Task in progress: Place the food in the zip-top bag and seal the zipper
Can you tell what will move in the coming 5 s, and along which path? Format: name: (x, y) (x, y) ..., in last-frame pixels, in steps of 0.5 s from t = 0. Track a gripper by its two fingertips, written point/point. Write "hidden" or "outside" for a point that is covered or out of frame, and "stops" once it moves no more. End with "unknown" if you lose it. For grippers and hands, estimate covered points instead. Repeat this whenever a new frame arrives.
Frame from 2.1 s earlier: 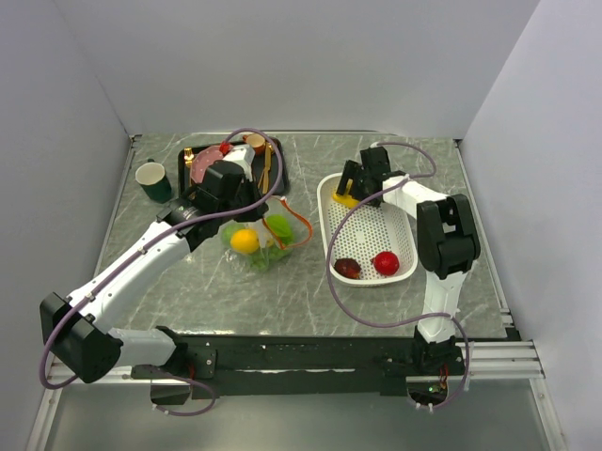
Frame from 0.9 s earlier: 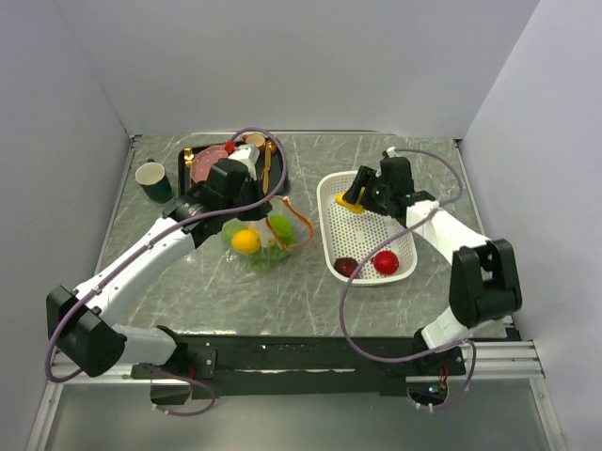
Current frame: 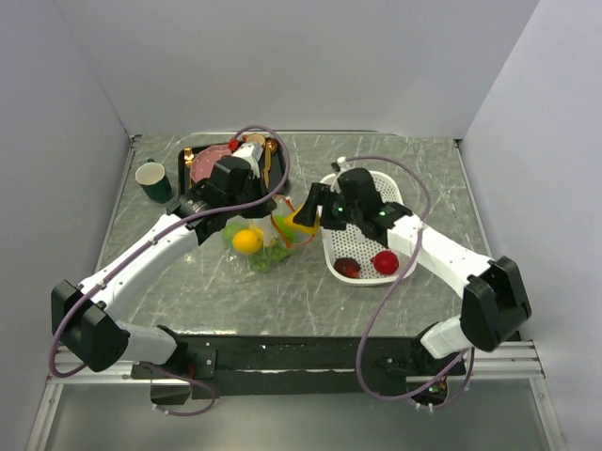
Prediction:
yellow-orange mango: (303, 220) (274, 227) (262, 215) (256, 222) (242, 233) (242, 233) (242, 233) (242, 233) (238, 240) stops
dark maroon fruit: (347, 268) (347, 268) (347, 268) (347, 268) (347, 268) (346, 262) (345, 253) (345, 243) (346, 236) stops
yellow lemon: (247, 241) (241, 240) (248, 247) (240, 251) (232, 262) stops
small yellow banana: (262, 236) (258, 239) (256, 237) (250, 238) (256, 244) stops
robot's left gripper: (276, 205)/(276, 205) (269, 202)/(269, 202) (264, 199)/(264, 199) (251, 196)/(251, 196) (265, 201)/(265, 201) (266, 202)/(266, 202) (264, 200)/(264, 200) (263, 201)/(263, 201) (259, 200)/(259, 200) (260, 201)/(260, 201) (263, 204)/(263, 204)
robot's right gripper: (295, 220)/(315, 222) (261, 225)/(282, 227) (263, 223)/(287, 224) (324, 200)/(352, 208) (339, 249)/(369, 255) (336, 265)/(364, 266) (336, 262)/(358, 263) (335, 235)/(357, 237) (332, 231)/(360, 234) (339, 234)/(359, 234) (337, 230)/(358, 229)

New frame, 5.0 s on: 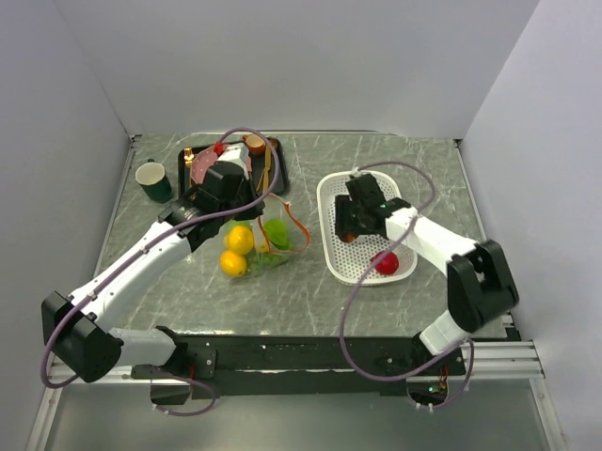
dark maroon fruit: (348, 232) (322, 222) (295, 226) (284, 230) (287, 234) (290, 236) stops
red pomegranate: (386, 263) (386, 263) (386, 263) (386, 263) (386, 263) (386, 263) (385, 263) (377, 258) (362, 235) (357, 228) (355, 225)
robot's right gripper: (337, 230)/(358, 230) (314, 220)/(333, 220) (287, 227)/(305, 226) (268, 232)/(292, 229) (312, 212)/(342, 215) (361, 239)/(391, 251) (373, 249)/(402, 262) (367, 254)/(392, 263) (352, 222)/(374, 229) (346, 226)/(372, 231) (343, 230)/(372, 236)

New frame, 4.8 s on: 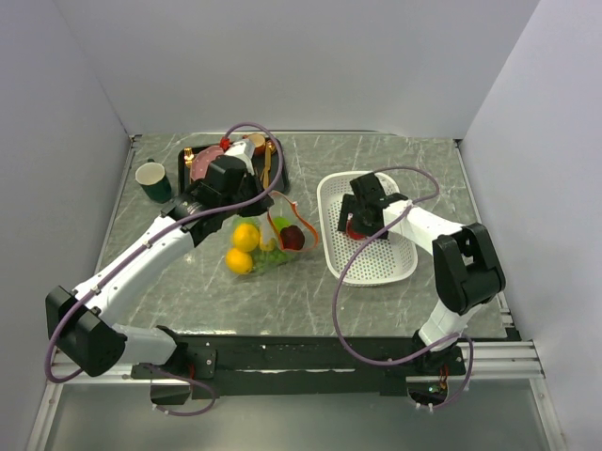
red pomegranate: (357, 228) (352, 220) (344, 213) (340, 211) (340, 211) (342, 210) (341, 210) (346, 211) (326, 216) (295, 222) (278, 222)
robot's right gripper: (344, 231)/(372, 236) (344, 227)/(372, 234) (340, 216)/(364, 229) (335, 198)/(359, 209) (332, 203)/(353, 211) (332, 210)/(352, 217) (331, 207)/(352, 214) (334, 212)/(352, 218) (312, 206)/(329, 209) (286, 222)/(304, 223) (273, 226)/(298, 226)

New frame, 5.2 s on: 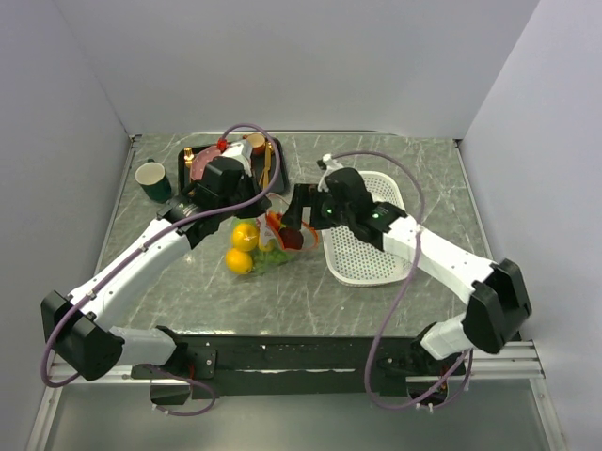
clear zip-top bag with orange zipper: (271, 236) (270, 236) (270, 236) (272, 237) (277, 240) (285, 244) (292, 245) (286, 228) (257, 202) (229, 237) (236, 215)
yellow-orange mango: (245, 237) (245, 237) (245, 237) (248, 238) (255, 241) (263, 243) (271, 245) (269, 232) (243, 213) (207, 248) (218, 226)
dark maroon fruit: (291, 238) (291, 238) (291, 238) (289, 237) (291, 238) (300, 246) (308, 250) (298, 235) (258, 210) (240, 236) (237, 222)
red pomegranate: (273, 220) (266, 219) (266, 219) (267, 220) (269, 224) (276, 228) (287, 229) (282, 213) (249, 187) (220, 222) (233, 197)
yellow lemon: (239, 261) (239, 261) (239, 261) (246, 263) (257, 267) (261, 269) (269, 271) (270, 259) (250, 242) (213, 275) (225, 252)
green starfruit: (282, 231) (282, 231) (282, 231) (286, 230) (294, 230) (301, 237) (307, 240) (298, 223) (269, 199) (243, 238) (249, 210)
green grapes: (269, 258) (269, 258) (269, 258) (273, 258) (281, 260) (286, 265) (292, 268) (291, 252) (272, 229) (239, 264) (248, 241)
small yellow banana: (263, 244) (263, 244) (263, 244) (266, 244) (272, 244) (279, 247) (286, 247) (281, 234) (254, 216) (227, 247) (231, 232)
robot's left gripper: (270, 203)/(270, 203) (269, 202)/(269, 202) (269, 202)/(269, 202) (273, 205)/(273, 205) (289, 220)/(289, 220) (298, 223)/(298, 223) (314, 231)/(314, 231) (313, 213)/(313, 213) (226, 172)/(226, 171) (252, 223)/(252, 223) (229, 189)/(230, 189)
robot's right gripper: (283, 219)/(309, 218) (308, 240)/(325, 241) (309, 246)/(319, 247) (309, 238)/(309, 238) (313, 232)/(313, 232) (320, 240)/(320, 240) (324, 247)/(324, 247) (314, 222)/(314, 222) (259, 196)/(259, 196) (262, 241)/(262, 241) (250, 212)/(250, 212)

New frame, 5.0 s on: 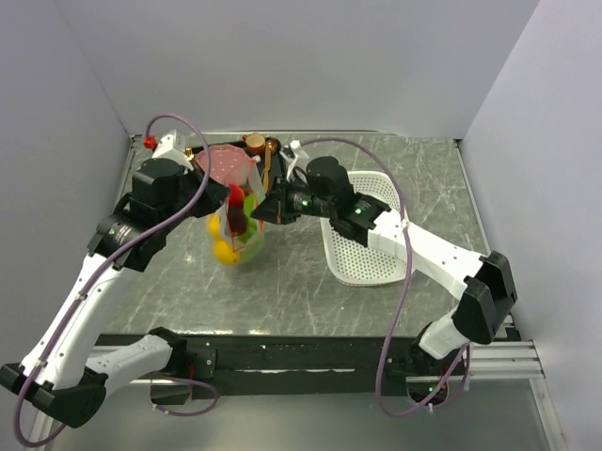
clear zip-top bag with orange zipper: (236, 213) (236, 235) (262, 244) (274, 251) (274, 251) stops
yellow-orange mango: (218, 225) (217, 241) (240, 243) (248, 245) (248, 245) (248, 245) (249, 246) (255, 246) stops
dark maroon fruit: (237, 221) (238, 238) (264, 250) (283, 256) (283, 256) (283, 256) (285, 257) (287, 256) (286, 253) stops
red pomegranate: (233, 195) (235, 214) (265, 230) (272, 230) (272, 230) (272, 230) (273, 230) stops
yellow lemon: (226, 251) (222, 269) (239, 271) (242, 272) (242, 272) (242, 272) (243, 272) (249, 271) stops
green starfruit: (249, 209) (252, 235) (277, 243) (291, 246) (291, 246) (291, 246) (292, 246) (296, 243) stops
green grapes: (248, 240) (247, 260) (265, 269) (271, 272) (271, 272) (271, 272) (273, 271) (279, 269) stops
small yellow banana: (231, 231) (232, 245) (255, 249) (264, 251) (264, 251) (264, 251) (266, 251) (272, 251) stops
robot's left gripper: (230, 190)/(230, 189) (231, 195)/(232, 195) (269, 222)/(269, 222) (290, 227)/(290, 227) (290, 227)/(291, 227) (290, 227)/(290, 227) (300, 234)/(300, 234) (312, 250)/(320, 250) (262, 208)/(285, 204) (285, 196)/(297, 196) (300, 194)/(303, 196)
robot's right gripper: (252, 214)/(252, 214) (241, 225)/(241, 225) (283, 244)/(283, 244) (307, 219)/(327, 226) (311, 205)/(323, 215) (307, 211)/(314, 218) (309, 208)/(310, 210) (314, 205)/(315, 207) (316, 206)/(318, 207) (311, 208)/(312, 208) (306, 209)/(308, 209)

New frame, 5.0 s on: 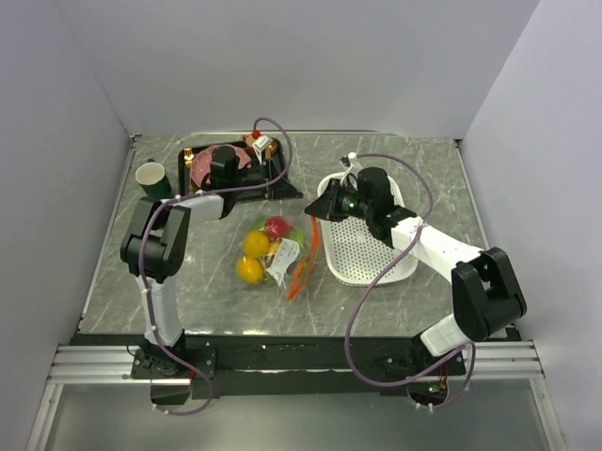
clear zip-top bag with orange zipper: (278, 253) (278, 248) (283, 248) (288, 247) stops
yellow lemon: (250, 270) (252, 269) (257, 268) (263, 268) stops
green grapes: (283, 268) (289, 265) (292, 264) (298, 263) stops
robot's left gripper: (300, 194)/(303, 196) (307, 205)/(306, 205) (314, 211)/(312, 212) (317, 211)/(317, 211) (315, 210)/(315, 210) (315, 209)/(315, 209) (315, 210)/(315, 210) (315, 210)/(315, 210) (315, 210)/(315, 210) (315, 209)/(315, 209) (314, 202)/(314, 202)
robot's right gripper: (306, 209)/(308, 209) (308, 205)/(310, 205) (311, 202)/(312, 202) (309, 199)/(321, 200) (318, 193)/(329, 195) (314, 194)/(321, 195) (313, 195)/(319, 195) (314, 195)/(321, 195) (311, 193)/(318, 193) stops

